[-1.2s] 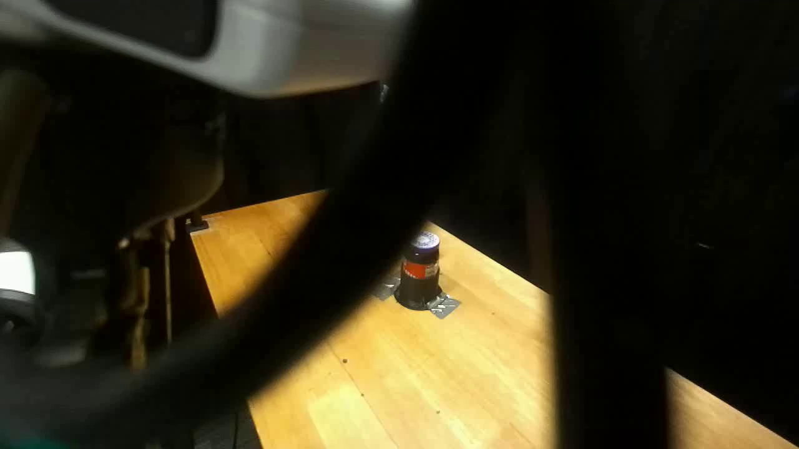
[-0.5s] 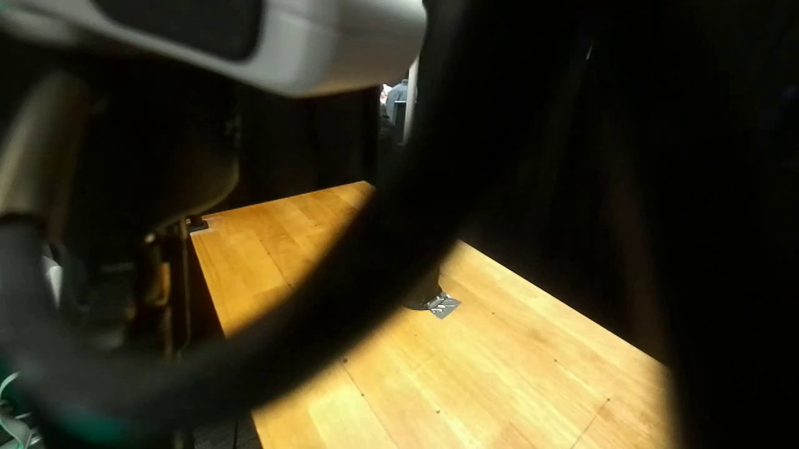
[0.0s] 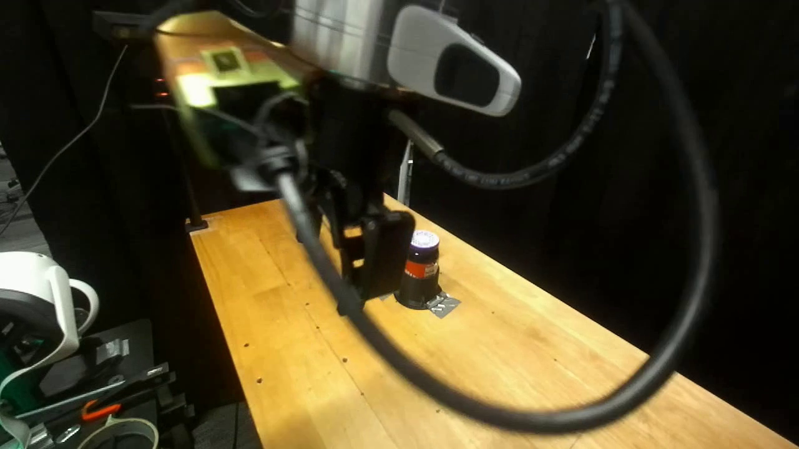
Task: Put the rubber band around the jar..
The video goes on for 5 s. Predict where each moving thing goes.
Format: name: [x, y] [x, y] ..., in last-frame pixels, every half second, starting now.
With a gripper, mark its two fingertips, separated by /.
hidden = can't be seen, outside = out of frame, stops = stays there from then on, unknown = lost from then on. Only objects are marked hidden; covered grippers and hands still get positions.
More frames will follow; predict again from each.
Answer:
thin rubber band: [327, 259] [414, 231] [447, 234] [443, 229] [433, 238] [421, 245] [415, 251] [416, 255] stops
gripper: [346, 314]/[306, 247] [425, 266]/[388, 227] [458, 261]/[426, 231] [455, 249]/[425, 223] [444, 258]/[418, 234] [431, 265]/[403, 242] [425, 271]/[394, 250] [429, 276]/[395, 258] [417, 275]/[399, 266] [404, 276]/[401, 275] [418, 269]/[414, 267]

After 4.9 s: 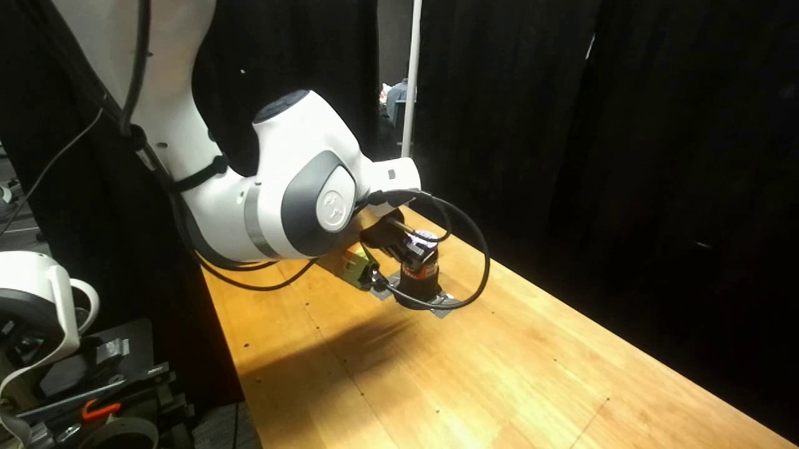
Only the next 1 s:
gripper: [415, 270]/[411, 269] [387, 275]/[383, 273] [377, 256]/[375, 255]

